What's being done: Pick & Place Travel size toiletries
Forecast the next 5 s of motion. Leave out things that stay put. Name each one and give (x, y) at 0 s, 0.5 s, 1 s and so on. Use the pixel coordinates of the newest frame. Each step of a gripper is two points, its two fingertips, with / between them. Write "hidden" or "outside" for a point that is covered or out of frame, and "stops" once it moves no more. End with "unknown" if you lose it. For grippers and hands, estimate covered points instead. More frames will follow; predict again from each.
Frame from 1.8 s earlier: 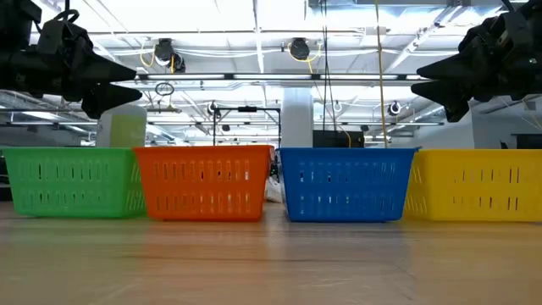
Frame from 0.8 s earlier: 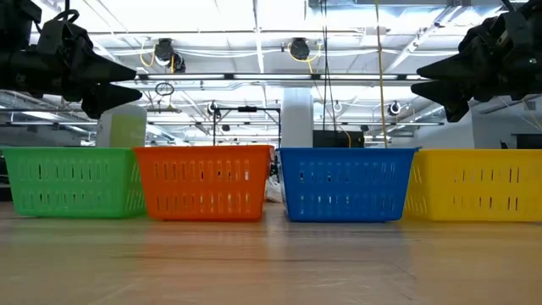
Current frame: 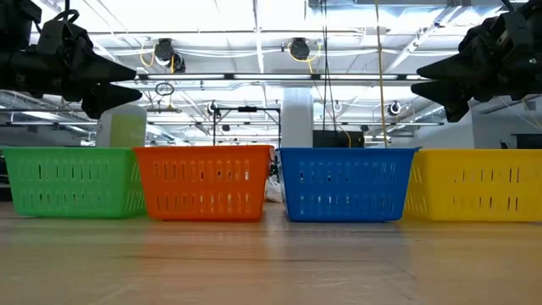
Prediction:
robot's right gripper: (419, 96)/(413, 107) (419, 96)/(413, 107) (419, 96)/(413, 107) (419, 96)/(413, 107) (419, 96)/(413, 107) (417, 81)/(412, 96) (410, 99)/(409, 108) (406, 93)/(409, 102) (393, 116)/(403, 121) (358, 135)/(369, 139) (353, 179)/(365, 179)

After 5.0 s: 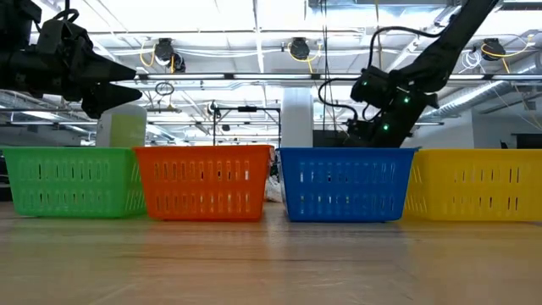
robot's right gripper: (353, 179)/(365, 179) (351, 194)/(363, 193) (352, 187)/(360, 186) (355, 188)/(358, 188) (354, 193)/(357, 193) (348, 182)/(350, 182) (343, 131)/(343, 133) (417, 117)/(415, 120) (425, 132)/(421, 138) (420, 121)/(412, 134) (363, 124)/(366, 132)

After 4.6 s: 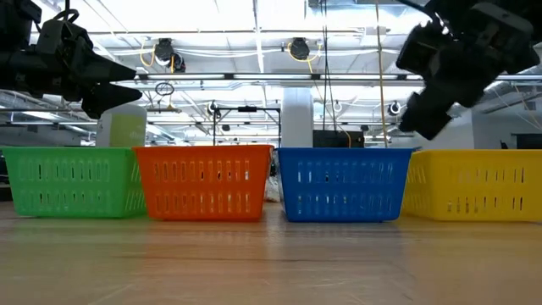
white toiletry packet: hidden hidden hidden hidden hidden hidden hidden (373, 130) (428, 136) (431, 140) (433, 143)
robot's right gripper: (410, 109)/(401, 125) (367, 136)/(374, 142) (376, 172)/(388, 174) (385, 197)/(397, 194) (389, 197)/(398, 195) (391, 195)/(394, 195) (377, 167)/(379, 168) (383, 127)/(383, 131) (441, 132)/(438, 137) (445, 139)/(441, 146) (446, 139)/(441, 146)

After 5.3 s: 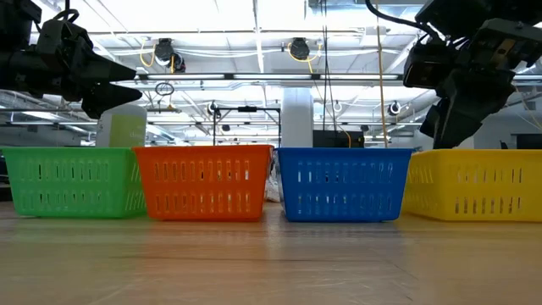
robot's right gripper: (443, 139)/(437, 147) (362, 112)/(362, 116) (408, 165)/(418, 163) (410, 191)/(419, 190) (409, 192)/(416, 188) (405, 201)/(411, 198) (412, 208)/(414, 207) (415, 209)/(416, 208) (411, 206)/(415, 204) (420, 202)/(426, 199) (433, 212)/(436, 210)

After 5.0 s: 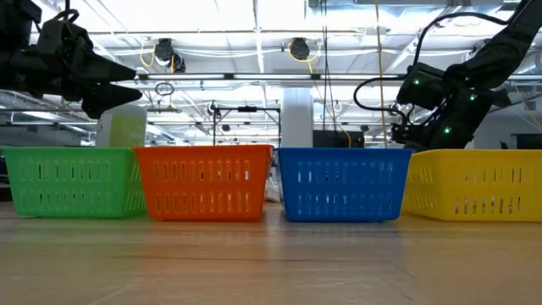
shiny printed toiletry pack: hidden hidden hidden (396, 147) (423, 110) (443, 125) hidden hidden hidden hidden hidden
robot's right gripper: (433, 212)/(436, 210) (428, 208)/(430, 207) (408, 178)/(409, 179) (396, 140)/(396, 142) (436, 109)/(433, 114) (456, 122)/(451, 129) (458, 117)/(447, 131) (388, 102)/(383, 112) (400, 154)/(404, 155) (409, 195)/(410, 193) (406, 193)/(410, 190)

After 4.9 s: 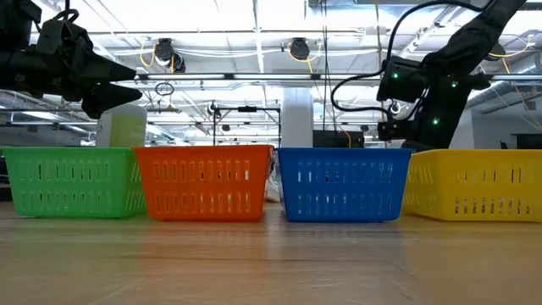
flat white toiletry pack: hidden hidden hidden hidden hidden hidden hidden (387, 134) (405, 126) (435, 112) (436, 114)
robot's right gripper: (406, 193)/(409, 190) (405, 193)/(408, 190) (409, 194)/(410, 192) (410, 193)/(410, 192) (409, 193)/(410, 192) (406, 192)/(407, 192) (398, 162)/(398, 163) (396, 145)/(396, 146) (402, 113)/(400, 116) (457, 114)/(454, 118) (458, 117)/(455, 121)

